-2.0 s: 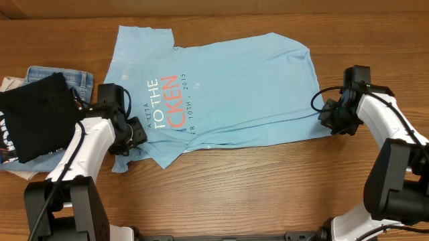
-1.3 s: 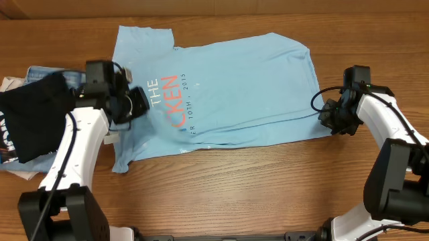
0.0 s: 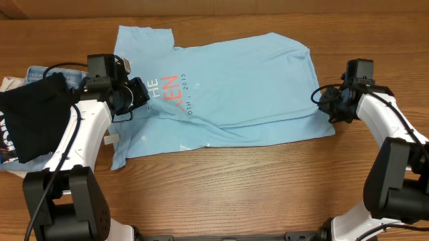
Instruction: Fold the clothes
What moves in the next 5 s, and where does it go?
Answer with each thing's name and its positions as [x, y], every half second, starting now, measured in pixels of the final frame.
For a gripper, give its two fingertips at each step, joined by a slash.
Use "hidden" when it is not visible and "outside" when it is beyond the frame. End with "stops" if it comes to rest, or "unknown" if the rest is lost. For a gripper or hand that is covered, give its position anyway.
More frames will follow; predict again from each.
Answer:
light blue t-shirt: [209, 95] [209, 95] [209, 94] [209, 94] [208, 94] [208, 94] [208, 94] [208, 94] [208, 94] [211, 96] [219, 104]
robot's left gripper: [145, 95]/[146, 94] [143, 96]/[145, 96] [135, 98]/[136, 97] [131, 101]/[133, 100] [127, 104]/[129, 103] [126, 96]/[128, 94] [129, 109]/[133, 107] [121, 144]/[129, 141] [124, 144]/[133, 140] [127, 152]/[139, 147] [127, 167]/[138, 162]
robot's right gripper: [322, 106]/[329, 110] [323, 105]/[323, 105] [326, 97]/[326, 97] [325, 91]/[325, 92] [325, 96]/[326, 96] [330, 99]/[330, 99] [328, 97]/[335, 104] [324, 117]/[335, 125] [324, 129]/[338, 139] [327, 131]/[329, 132] [347, 159]/[348, 160]

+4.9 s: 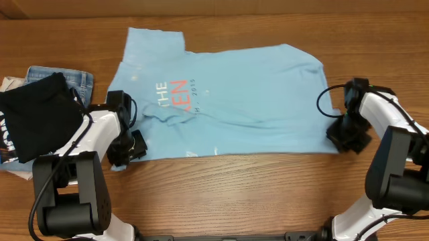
light blue t-shirt: [216, 101] [231, 114] [231, 114] [231, 114] [231, 114] [231, 114] [231, 114] [231, 114] [231, 114] [231, 113] [230, 118]
robot's left gripper: [127, 164]/[138, 158] [124, 178]/[135, 174] [119, 180]/[128, 176] [106, 174]/[117, 166] [120, 164]/[131, 157] [126, 162]/[136, 157] [123, 161]/[132, 156] [121, 161]/[133, 156] [127, 159]/[130, 158] [115, 155]/[116, 155] [113, 170]/[114, 170]
robot's right gripper: [341, 153]/[342, 153] [352, 179]/[352, 179] [353, 180]/[353, 180] [359, 172]/[359, 173] [359, 172]/[359, 173] [359, 172]/[359, 173] [359, 172]/[359, 173] [359, 172]/[359, 173] [359, 172]/[359, 173] [359, 172]/[359, 173] [361, 175]/[361, 176]

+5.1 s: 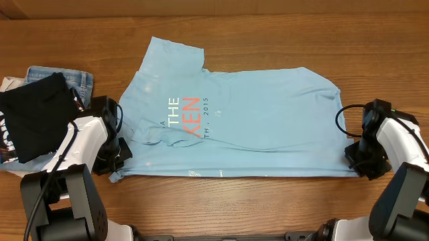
robot's left gripper: [113, 172]/[113, 172] [109, 171]/[115, 168] [110, 138]/[123, 132] [109, 84]/[137, 76] [125, 69]/[148, 63] [144, 63]/[164, 60] [153, 68]/[156, 68] [153, 72]/[156, 71] [153, 67]/[155, 66] [141, 67]/[154, 63] [139, 74]/[153, 70]
robot's right gripper: [362, 176]/[362, 177] [363, 174]/[366, 177] [355, 146]/[370, 164] [342, 108]/[364, 125] [340, 110]/[362, 126] [339, 111]/[362, 127] [341, 105]/[363, 121] [333, 67]/[358, 76] [317, 76]/[340, 84] [312, 79]/[331, 85] [313, 80]/[330, 86]

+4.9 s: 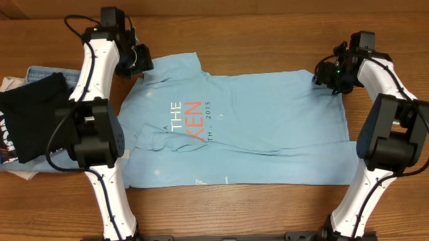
robot's left gripper: [139, 72]/[153, 67] [144, 77]/[156, 73] [146, 81]/[157, 78] [150, 79]/[150, 79] [150, 76]/[150, 76] [150, 75]/[150, 75] [150, 74]/[150, 74] [150, 76]/[150, 76] [143, 67]/[143, 67] [143, 63]/[143, 63] [143, 63]/[143, 63]
robot's right gripper: [313, 80]/[330, 86] [313, 81]/[330, 86] [313, 81]/[330, 86] [316, 82]/[326, 85] [323, 77]/[328, 78] [322, 72]/[331, 75] [322, 73]/[328, 76] [324, 76]/[324, 76] [336, 72]/[336, 72] [329, 69]/[337, 72] [322, 76]/[324, 77]

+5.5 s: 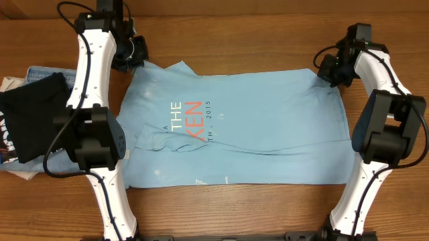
light blue t-shirt: [231, 127] [233, 130] [234, 134] [236, 142] [238, 150] [238, 153] stops
robot's left gripper: [143, 63]/[143, 63] [143, 64]/[143, 64] [136, 79]/[136, 79] [131, 93]/[131, 93] [132, 119]/[132, 119] [133, 136]/[133, 136] [133, 146]/[134, 146] [134, 159]/[135, 159] [128, 161]/[130, 161] [127, 157]/[136, 155] [133, 148]/[143, 145]
robot's right gripper: [323, 78]/[323, 78] [336, 74]/[336, 74] [347, 89]/[347, 89] [355, 106]/[356, 106] [355, 118]/[355, 118] [353, 136]/[353, 136] [353, 145]/[353, 145] [353, 157]/[354, 157] [355, 156]/[359, 159] [355, 155]/[360, 158] [343, 146]/[366, 169]

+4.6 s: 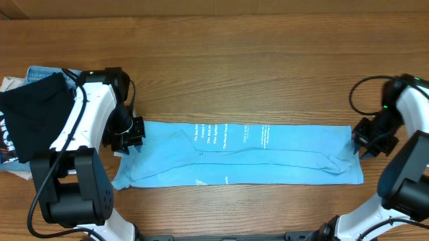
light blue t-shirt: [237, 155] [237, 155] [234, 155] [236, 154] [250, 149] [241, 150] [230, 151] [227, 151] stops
robot's left gripper: [130, 153]/[139, 151] [133, 147]/[144, 144] [133, 146]/[144, 143] [134, 146]/[144, 142] [136, 124]/[147, 121] [138, 126]/[149, 122] stops
robot's right gripper: [356, 154]/[361, 158] [339, 149]/[361, 172] [332, 155]/[351, 174] [334, 163]/[334, 163] [368, 131]/[368, 132] [331, 128]/[332, 128] [282, 137]/[283, 137] [263, 141]/[270, 139] [278, 129]/[288, 129] [276, 128]/[286, 130] [274, 124]/[281, 124]

